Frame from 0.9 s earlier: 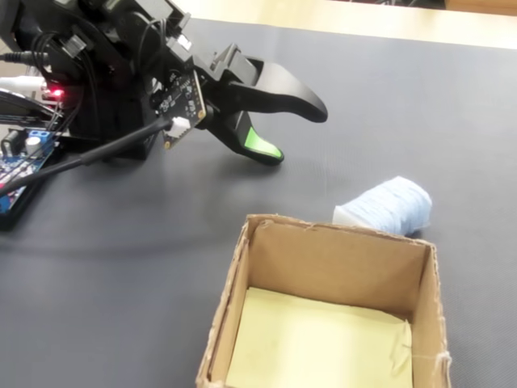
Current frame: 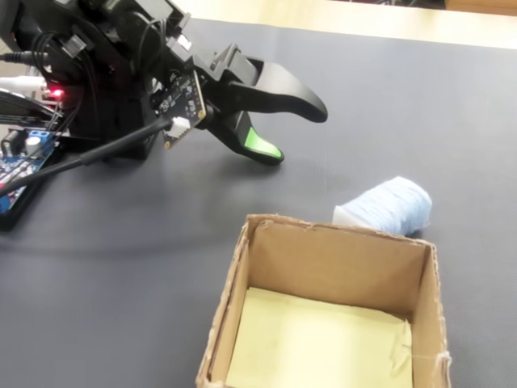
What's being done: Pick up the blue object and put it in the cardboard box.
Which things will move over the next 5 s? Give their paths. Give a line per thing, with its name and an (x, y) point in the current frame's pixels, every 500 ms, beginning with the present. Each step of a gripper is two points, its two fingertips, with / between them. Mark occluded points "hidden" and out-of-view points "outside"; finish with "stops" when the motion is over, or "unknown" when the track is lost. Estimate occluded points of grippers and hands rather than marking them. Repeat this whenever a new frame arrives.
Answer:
light blue yarn spool: (385, 211) (385, 211) (385, 211) (385, 211) (385, 211) (385, 211) (385, 213) (388, 216) (392, 219) (404, 231) (414, 240)
black robot gripper: (280, 159)/(324, 118) (280, 159)/(324, 118) (280, 159)/(324, 118) (286, 153)/(328, 109) (300, 137)/(338, 92) (343, 129)/(389, 102) (351, 184)/(402, 186) (370, 198)/(408, 203) (384, 201)/(411, 206) (371, 213)/(411, 212) (364, 228)/(418, 222)

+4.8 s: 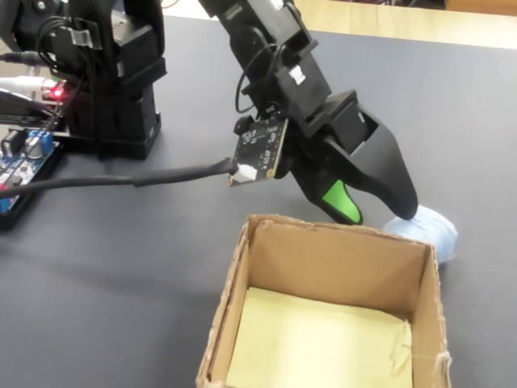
light blue yarn spool: (414, 240) (414, 241) (415, 244) (408, 203) (369, 229) (353, 305) (357, 365) (358, 372) stops
black robot gripper: (359, 222)/(410, 217) (374, 239)/(434, 234) (388, 245)/(442, 248) (385, 198)/(438, 195) (353, 218)/(402, 216) (337, 248)/(382, 226) (341, 224)/(387, 183) (326, 195)/(370, 150) (307, 167)/(349, 121) (290, 149)/(330, 103) (282, 154)/(324, 112)

